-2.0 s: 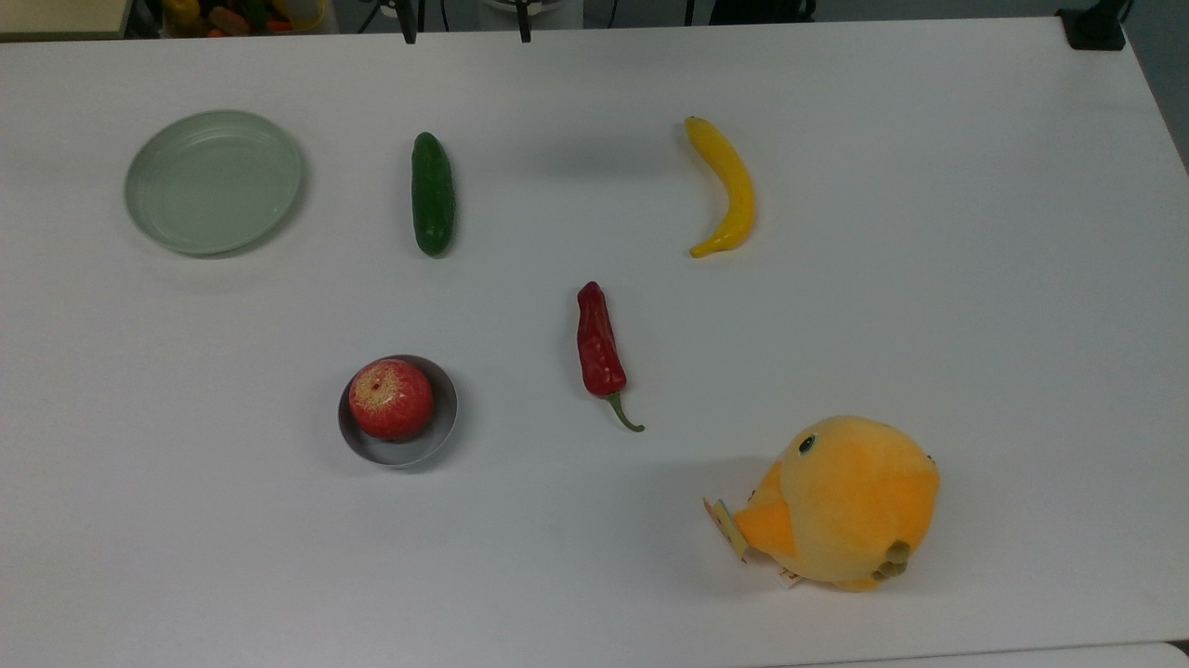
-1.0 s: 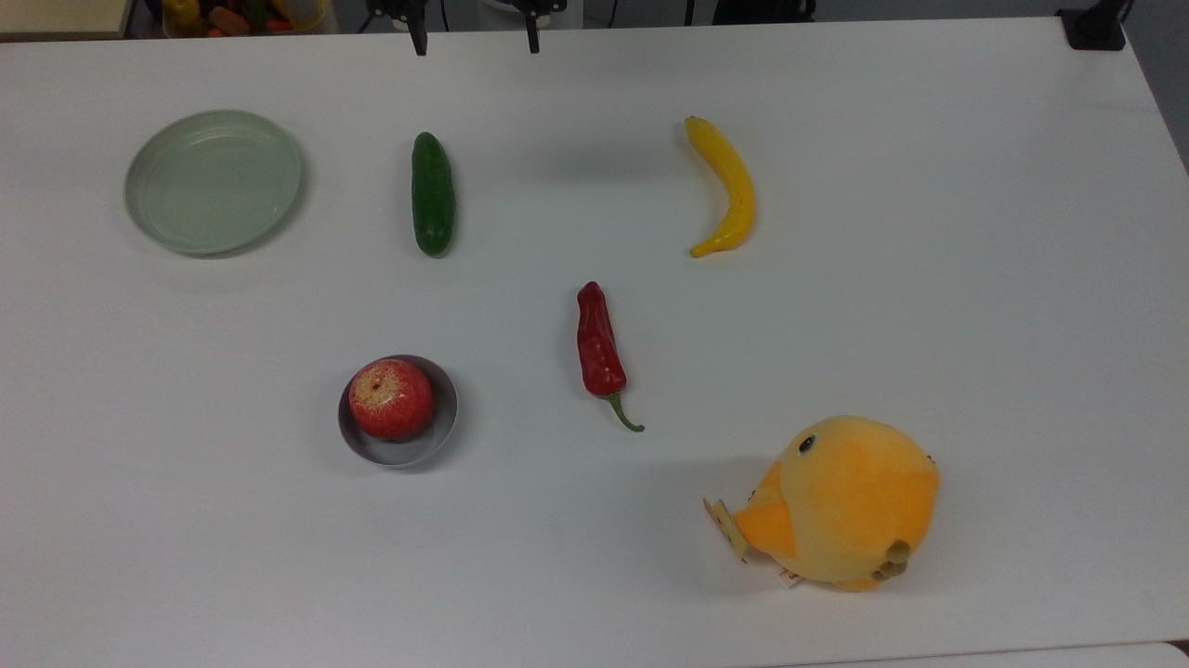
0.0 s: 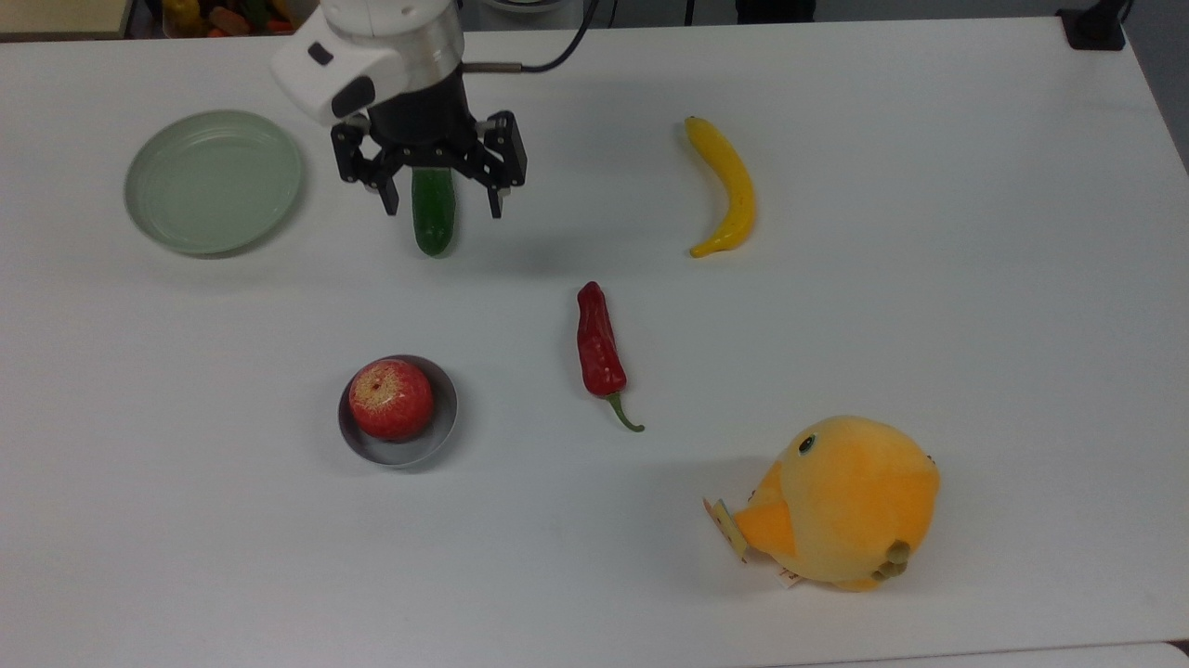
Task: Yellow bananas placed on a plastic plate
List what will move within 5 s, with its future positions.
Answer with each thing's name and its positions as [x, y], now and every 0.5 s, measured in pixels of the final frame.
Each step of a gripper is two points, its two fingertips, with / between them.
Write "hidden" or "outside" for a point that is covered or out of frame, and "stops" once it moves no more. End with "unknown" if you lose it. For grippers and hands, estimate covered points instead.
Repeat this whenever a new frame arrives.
gripper: [399, 214]/[494, 215] [417, 242]/[509, 239] [470, 229]/[559, 220] [576, 180]/[658, 159] [656, 150]/[729, 125] [686, 162]/[756, 138] [702, 179]/[770, 157] [708, 186]/[767, 167] [720, 187]/[749, 177] stops

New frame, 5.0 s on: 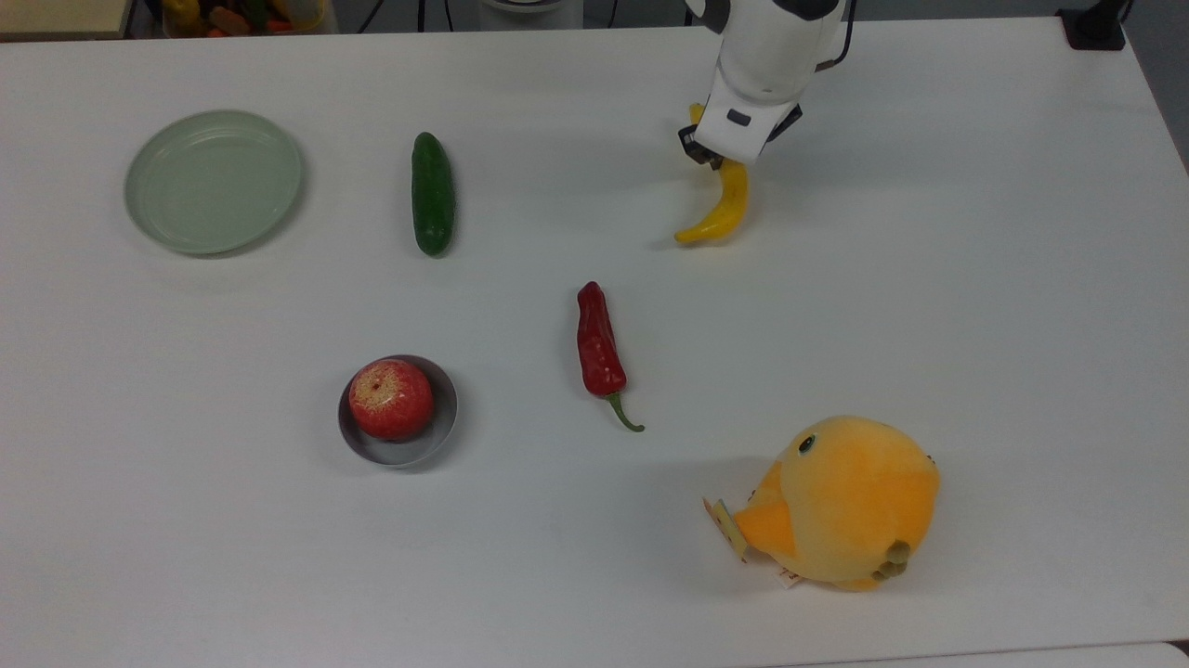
yellow banana: [725, 178] [697, 125] [618, 59] [480, 48] [329, 60] [246, 112] [214, 173] [214, 213] stops
gripper: [723, 178]/[745, 171] [696, 125]/[720, 119] [609, 43]/[637, 35] [477, 33]/[505, 24] [339, 51]/[367, 42] [263, 105]/[290, 99] [230, 171]/[256, 168] [234, 219]/[263, 217] [217, 219]/[277, 215] [192, 188]/[269, 183] [220, 47]/[310, 48]

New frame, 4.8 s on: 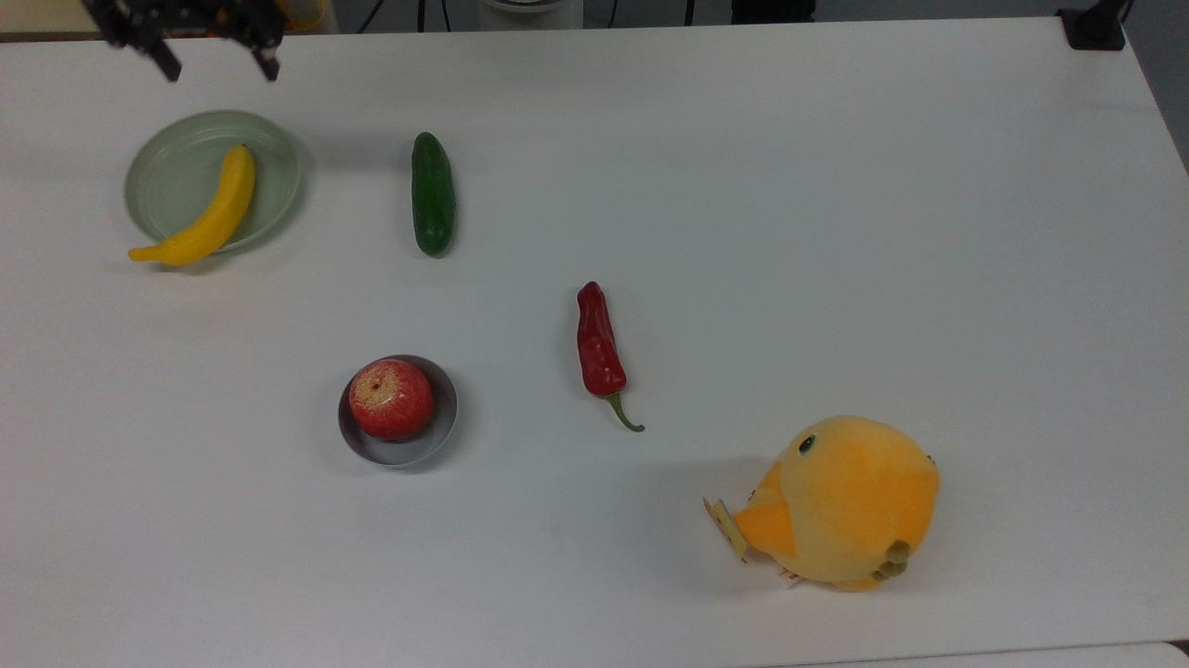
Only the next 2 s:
gripper: [189, 86]/[277, 85] outside [430, 18]/[532, 11] [427, 45]/[530, 34] [415, 46]/[519, 36]

